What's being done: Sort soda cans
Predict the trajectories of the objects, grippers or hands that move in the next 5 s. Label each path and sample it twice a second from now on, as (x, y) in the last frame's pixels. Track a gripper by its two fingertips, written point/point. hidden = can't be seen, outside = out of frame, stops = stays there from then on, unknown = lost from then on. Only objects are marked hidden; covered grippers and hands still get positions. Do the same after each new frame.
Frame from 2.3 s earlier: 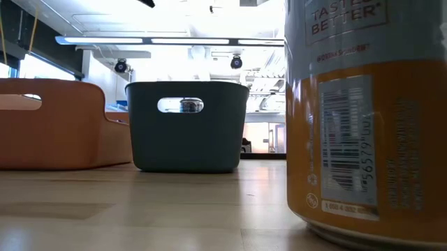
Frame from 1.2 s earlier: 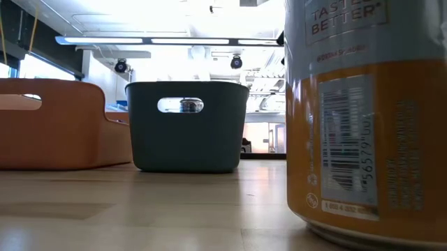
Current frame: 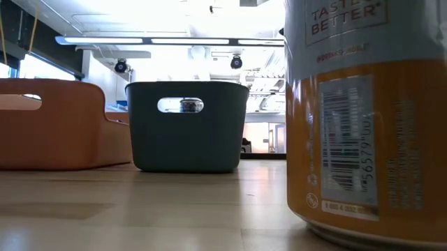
silver and teal soda can: hidden hidden hidden hidden hidden hidden (181, 78) (179, 99) (179, 120) (180, 127) (180, 128)
left gripper: outside outside outside outside outside outside (182, 78)/(170, 73) (174, 94)/(175, 94) (175, 108)/(180, 109) (175, 97)/(175, 102) (185, 54)/(169, 51)

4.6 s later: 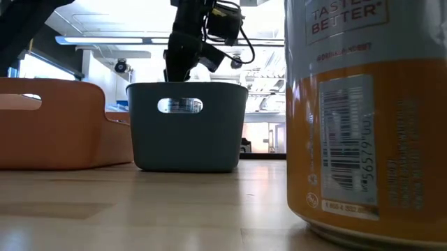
orange and white soda can: (370, 115) (370, 115) (370, 115) (370, 115) (378, 114) (397, 111) (411, 109) (412, 105) (390, 79) (289, 37) (176, 8)
left gripper: (175, 93)/(173, 100) (188, 44)/(168, 39) (195, 15)/(165, 3) outside outside outside outside outside outside outside outside
right gripper: outside outside outside outside outside outside (444, 70)/(383, 87) (420, 72)/(387, 83) (394, 59)/(374, 64) (300, 14)/(327, 27) outside

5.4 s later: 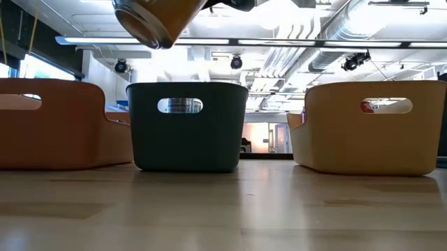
orange and white soda can: (168, 3) (159, 0) (160, 0) (162, 0) (158, 0) (157, 0) (154, 0) (142, 0) (121, 0) (104, 3) (110, 4)
left gripper: outside outside outside outside outside outside (183, 4)/(159, 0) (173, 6)/(148, 0) (150, 8)/(126, 0) (129, 18)/(103, 3) (132, 20)/(109, 2)

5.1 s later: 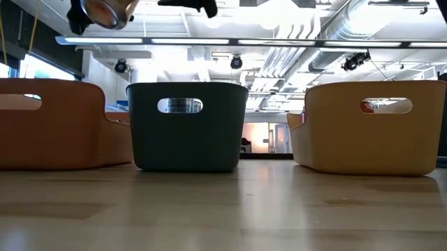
orange and white soda can: (112, 3) (135, 8) (144, 8) (162, 10) (131, 25) (100, 40) (89, 85) (94, 112) hidden hidden hidden
orange plastic bin: (49, 125) (49, 125) (49, 125) (49, 125) (49, 125) (49, 125) (49, 125) (68, 125) stops
left gripper: (133, 19)/(112, 1) (154, 23)/(131, 3) (154, 24)/(130, 2) (150, 30)/(118, 1) (141, 32)/(122, 3) (131, 33)/(126, 6) (114, 75)/(107, 53) (126, 92)/(114, 70) (125, 95)/(114, 71) (121, 90)/(116, 67) (118, 73)/(126, 47)
right gripper: outside outside outside outside outside (94, 4)/(123, 25) (78, 53)/(109, 73) (77, 88)/(120, 99) (77, 89)/(128, 98) (74, 81)/(127, 93) (81, 50)/(121, 73)

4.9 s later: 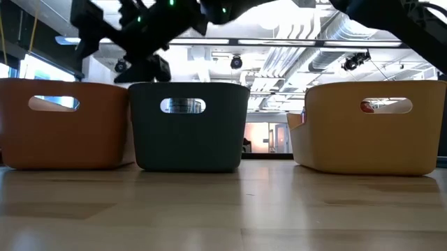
left gripper: (115, 81)/(123, 56) (133, 40)/(140, 10) (114, 12)/(85, 3) (104, 11)/(67, 7) (102, 10)/(68, 6) (103, 10)/(68, 6) (103, 10)/(68, 6) (103, 10)/(68, 6) (103, 10)/(68, 6) (103, 13)/(69, 9) (105, 19)/(71, 15)
right gripper: (75, 59)/(117, 81) (103, 15)/(134, 41) outside outside outside (288, 25)/(311, 10) (309, 46)/(333, 34) (334, 73)/(361, 65) (359, 99)/(389, 96) (356, 71)/(393, 64) (349, 53)/(390, 43)

